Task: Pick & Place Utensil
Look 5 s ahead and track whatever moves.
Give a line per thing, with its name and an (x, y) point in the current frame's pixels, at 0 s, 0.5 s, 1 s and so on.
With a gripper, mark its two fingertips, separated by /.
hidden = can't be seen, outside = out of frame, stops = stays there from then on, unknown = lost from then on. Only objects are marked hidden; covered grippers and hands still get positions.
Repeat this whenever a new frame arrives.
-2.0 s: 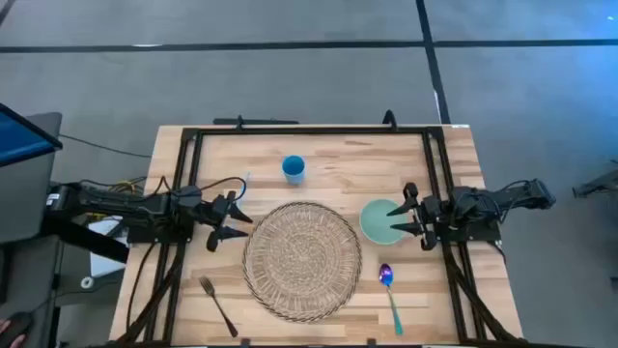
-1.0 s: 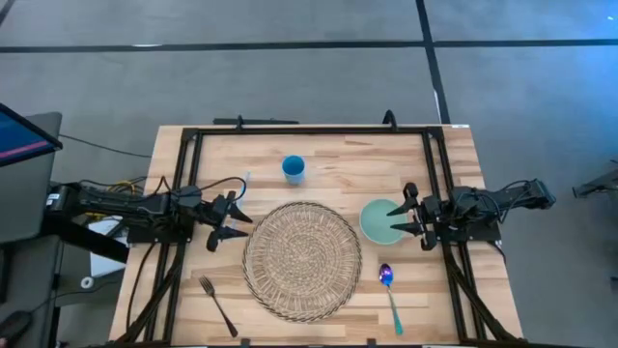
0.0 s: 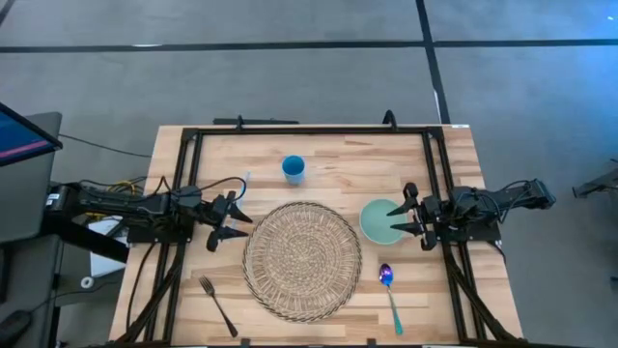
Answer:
robot's left gripper: (252, 222)/(248, 235) (252, 222)/(248, 235) (252, 222)/(248, 235) (252, 222)/(248, 235) (253, 221)/(249, 233) (253, 213)/(249, 226) (253, 199)/(251, 212) (257, 201)/(255, 212) stops
robot's right gripper: (390, 226)/(387, 215) (390, 226)/(387, 215) (390, 226)/(387, 215) (390, 226)/(387, 215) (391, 223)/(388, 213) (394, 214)/(390, 204) (384, 201)/(383, 193) (354, 222)/(355, 212) (356, 233)/(360, 225) (362, 232)/(368, 224) (366, 229)/(368, 226)

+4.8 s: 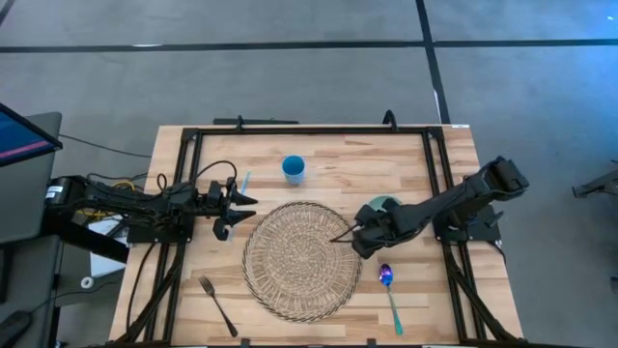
green bowl: (385, 217) (381, 214) (373, 211) (355, 211) (335, 220) (324, 232) (313, 245) (306, 255) (305, 260) (304, 264) (303, 266)
robot's right gripper: (364, 230)/(369, 224) (366, 228)/(367, 227) (358, 229)/(358, 229) (342, 232)/(342, 232) (327, 243)/(327, 243) (320, 253)/(320, 253) (307, 273)/(307, 273) (306, 289)/(306, 288) (305, 292)/(305, 291) (305, 291)/(305, 287) (305, 295)/(305, 286)

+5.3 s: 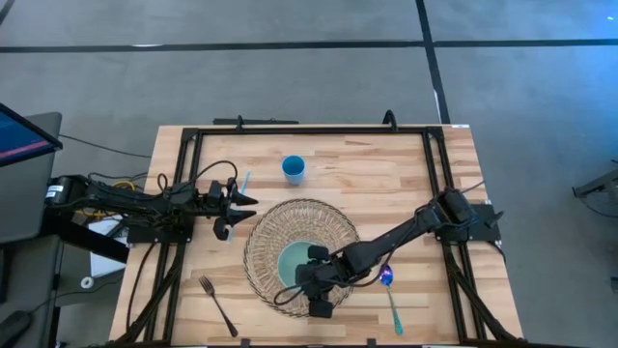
robot's left gripper: (258, 202)/(257, 212) (259, 203)/(257, 212) (259, 203)/(257, 213) (262, 215)/(258, 224) (282, 228)/(281, 240) (272, 234)/(274, 247) (269, 238)/(272, 251) (267, 244)/(269, 257) stops
robot's right gripper: (304, 295)/(304, 282) (305, 291)/(305, 278) (312, 290)/(313, 279) (314, 292)/(315, 282) (332, 275)/(333, 266) (341, 262)/(342, 253) (354, 270)/(355, 261) (378, 270)/(381, 263) (388, 291)/(393, 285) (402, 290)/(408, 285) (398, 297)/(404, 293)

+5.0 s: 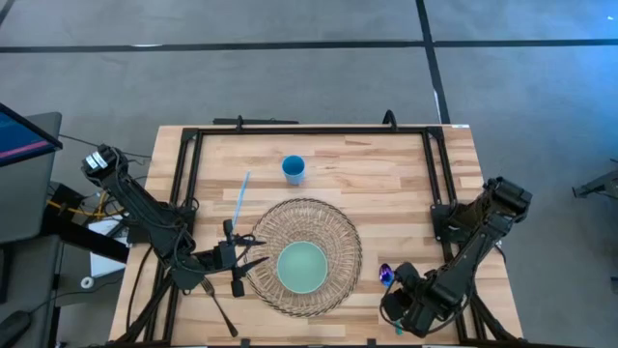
iridescent spoon: (390, 296) (390, 296) (390, 296) (390, 296) (389, 296) (386, 295) (383, 294) (380, 296) (366, 297) (341, 294) (325, 291)
robot's left gripper: (267, 244)/(269, 257) (267, 242)/(269, 256) (268, 246)/(269, 260) (268, 246)/(269, 260) (268, 246)/(270, 259) (268, 246)/(270, 259) (268, 246)/(270, 259) (268, 245)/(270, 259) (268, 245)/(270, 259) (274, 261)/(274, 274) (282, 261)/(282, 264)
robot's right gripper: (398, 297)/(404, 293) (397, 299)/(404, 296) (401, 306)/(408, 303) (399, 306)/(409, 303) (393, 306)/(403, 302) (386, 302)/(395, 298) (379, 298)/(387, 295) (383, 297)/(386, 296) (367, 297)/(367, 297) (337, 289)/(338, 289) (315, 287)/(316, 287)

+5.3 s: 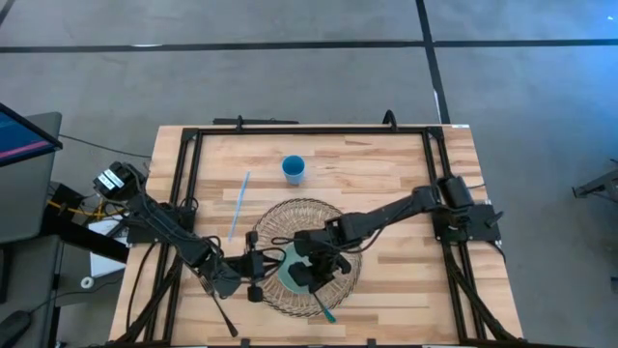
robot's left gripper: (283, 262)/(283, 262) (283, 263)/(283, 263) (287, 260)/(287, 260) (288, 259)/(288, 259) (288, 259)/(288, 259) (288, 259)/(288, 259) (291, 261)/(291, 262) (287, 251)/(287, 252) (286, 243)/(287, 245) (290, 223)/(291, 225) (283, 231)/(283, 233)
robot's right gripper: (311, 292)/(311, 292) (311, 284)/(312, 284) (309, 281)/(310, 281) (308, 279)/(310, 278) (307, 278)/(310, 277) (299, 279)/(300, 278) (294, 268)/(295, 266) (326, 235)/(326, 233) (350, 241)/(351, 239) (346, 241)/(346, 239) (345, 247)/(345, 246)

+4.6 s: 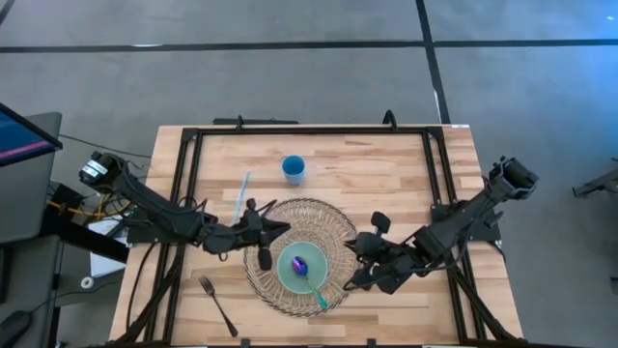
robot's left gripper: (290, 226)/(291, 227) (279, 236)/(280, 237) (257, 275)/(258, 276) (226, 295)/(230, 298) (221, 303)/(226, 304) (217, 307)/(222, 308) (213, 310)/(218, 310) (214, 310)/(219, 311) (214, 308)/(219, 309) (214, 303)/(217, 303) (224, 299)/(224, 299)
robot's right gripper: (345, 244)/(345, 243) (345, 249)/(345, 248) (345, 250)/(346, 250) (343, 252)/(344, 252) (346, 262)/(346, 261) (342, 254)/(342, 253) stops

